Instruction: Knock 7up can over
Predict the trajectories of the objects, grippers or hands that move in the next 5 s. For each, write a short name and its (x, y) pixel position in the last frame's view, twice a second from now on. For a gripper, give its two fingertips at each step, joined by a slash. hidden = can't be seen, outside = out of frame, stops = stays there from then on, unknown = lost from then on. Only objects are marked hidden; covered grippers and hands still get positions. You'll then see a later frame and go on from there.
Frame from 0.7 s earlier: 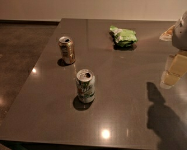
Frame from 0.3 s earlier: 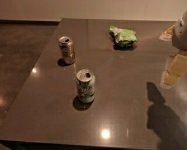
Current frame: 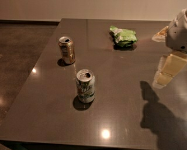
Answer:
white and green 7up can: (86, 86) (86, 86) (86, 86) (86, 86) (86, 86) (86, 86) (86, 86) (87, 85) (92, 82) (99, 77) (111, 70)
robot gripper: (157, 86)/(153, 39) (140, 91)/(136, 44) (123, 95)/(120, 49) (107, 100)/(105, 55) (96, 104)/(96, 59) (87, 108)/(88, 63) (81, 108)/(83, 66) (79, 103)/(82, 67) (83, 92)/(87, 66) (90, 83)/(94, 62) (101, 77)/(105, 55)

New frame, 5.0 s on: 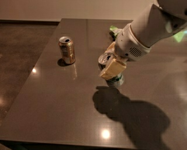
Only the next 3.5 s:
white and green 7up can: (111, 70) (117, 70) (122, 71) (122, 74) (121, 76) (119, 78) (108, 85) (99, 92)
robot gripper: (101, 77)/(105, 55) (107, 78)/(109, 57) (113, 79)/(113, 58) (114, 83)/(113, 62) (114, 86)/(112, 65) (113, 89)/(111, 67) (114, 98)/(111, 65) (116, 106)/(111, 62)

